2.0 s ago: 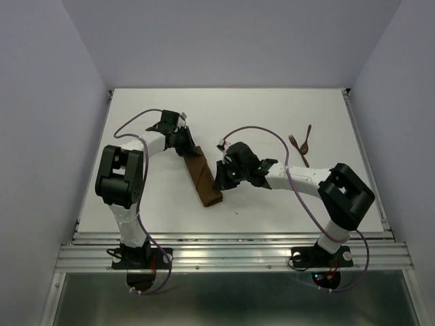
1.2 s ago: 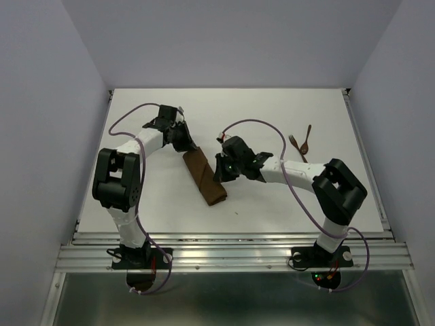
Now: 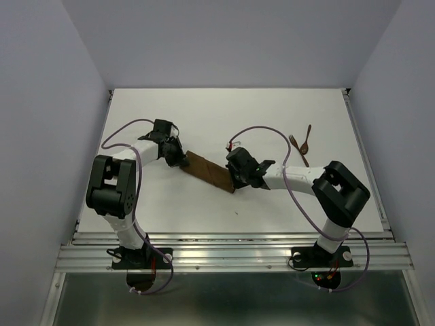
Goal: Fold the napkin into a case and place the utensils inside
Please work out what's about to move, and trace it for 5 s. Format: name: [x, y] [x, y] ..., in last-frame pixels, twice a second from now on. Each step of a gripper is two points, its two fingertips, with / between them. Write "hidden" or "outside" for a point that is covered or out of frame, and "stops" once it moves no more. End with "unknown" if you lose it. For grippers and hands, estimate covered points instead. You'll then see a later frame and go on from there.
wooden fork: [298, 150] [298, 150] [298, 150] [297, 150] [291, 148] [280, 145] [269, 142] [268, 140] [269, 141] [270, 143] [268, 148]
robot's left gripper: [189, 163]/[189, 163] [187, 146]/[187, 146] [188, 147]/[188, 147] [189, 148]/[189, 148] [191, 148]/[191, 148] [191, 149]/[191, 149] [191, 150]/[191, 150] [191, 152]/[191, 152] [193, 156]/[193, 156] stops
robot's right gripper: [234, 181]/[234, 181] [251, 146]/[266, 146] [298, 142]/[311, 148] [289, 151]/[306, 156] [261, 149]/[275, 152] [245, 143]/[259, 143] [256, 141]/[270, 135] [262, 141]/[271, 135] [263, 140]/[266, 138] [262, 145]/[269, 142] [266, 148]/[266, 148]

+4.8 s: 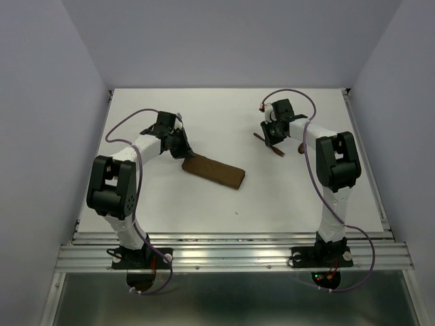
wooden fork: [269, 145] [267, 154] [257, 155] [246, 157] [236, 164] [235, 169] [230, 168] [228, 167] [226, 168] [224, 170] [223, 171]
robot's left gripper: [195, 155]/[195, 155] [195, 155]/[195, 155] [195, 156]/[195, 156] [190, 157]/[190, 157] [190, 154]/[190, 154] [192, 154]/[192, 154] [190, 150]/[190, 150] [183, 153]/[183, 153] [185, 159]/[185, 159] stops
robot's right gripper: [265, 145]/[267, 144] [263, 157]/[268, 156] [266, 157]/[266, 157] [253, 155]/[253, 155] [236, 164]/[236, 164] [235, 170]/[235, 170] [231, 169]/[231, 169] [229, 169]/[229, 169] [227, 171]/[227, 171] [225, 173]/[225, 173] [224, 175]/[224, 175]

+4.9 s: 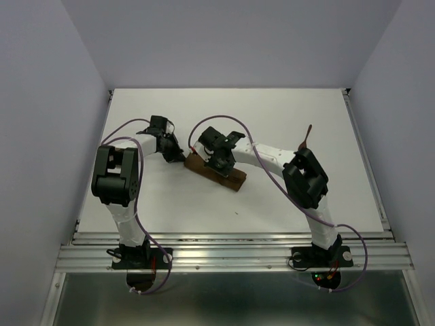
wooden fork: [223, 171] [221, 173] [219, 173] [217, 174] [217, 176] [218, 177] stops
robot's right gripper: [224, 175]/[224, 175] [223, 177]/[223, 177] [220, 177]/[220, 177] [218, 180]/[218, 180] [216, 182]/[217, 180] [218, 184]/[220, 180] [220, 185]/[224, 180] [223, 191]/[226, 185] [221, 191]/[226, 184] [219, 187]/[223, 182] [220, 180]/[224, 174]

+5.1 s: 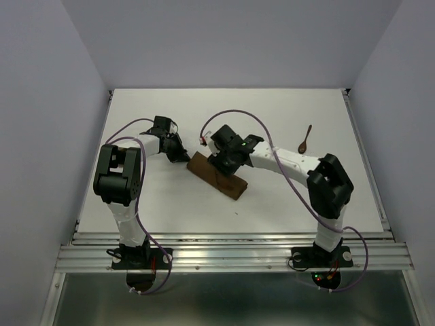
wooden fork: [219, 179] [220, 179] [222, 181] [225, 183] stops
wooden spoon: [306, 141] [306, 141] [295, 141] [285, 142] [270, 147] [252, 155] [245, 158] [245, 158] [246, 151] [247, 159] [241, 176]
robot's left gripper: [190, 159]/[190, 159] [192, 160]/[192, 160] [190, 170]/[190, 170] [185, 168]/[185, 168] [185, 149]/[185, 149] [188, 141]/[188, 141] [188, 142]/[188, 142] [187, 144]/[187, 144] [187, 148]/[187, 148] [187, 155]/[187, 155] [187, 162]/[187, 162]
robot's right gripper: [225, 172]/[232, 164] [307, 136]/[323, 143] [303, 133]/[313, 138] [296, 130]/[296, 130] [262, 136]/[262, 136] [254, 141]/[261, 144] [246, 142]/[255, 141] [240, 156]/[247, 154] [247, 150]/[247, 150] [251, 150]/[251, 150] [241, 175]/[241, 175]

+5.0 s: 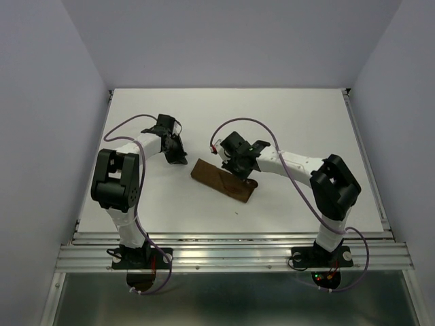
wooden spoon: [241, 176] [242, 180] [241, 182] [241, 184] [241, 186] [235, 185] [229, 184] stops
robot's left gripper: [187, 162]/[187, 162] [188, 163]/[188, 163] [189, 165]/[189, 165] [190, 165]/[190, 165] [192, 166]/[192, 166] [196, 168]/[196, 168] stops
robot's right gripper: [241, 175]/[241, 175] [241, 182]/[241, 182] [240, 180]/[240, 180] [239, 185]/[239, 185] [240, 189]/[240, 189] [233, 185]/[233, 185] [227, 182]/[227, 182] [225, 182]/[225, 182] [225, 183]/[226, 179] [226, 181]/[230, 174] [235, 186]/[242, 176]

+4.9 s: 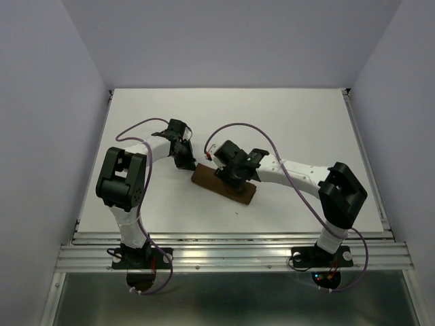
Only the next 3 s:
robot's left gripper: [196, 169]/[196, 169] [197, 169]/[197, 169] [197, 169]/[197, 169] [198, 169]/[198, 169] [198, 169]/[198, 169] [184, 154]/[184, 154] [162, 124]/[162, 124]
robot's right gripper: [233, 183]/[240, 174] [237, 191]/[245, 181] [239, 189]/[247, 179] [237, 190]/[245, 180] [240, 189]/[248, 179] [253, 155]/[271, 149] [289, 132]/[311, 141]

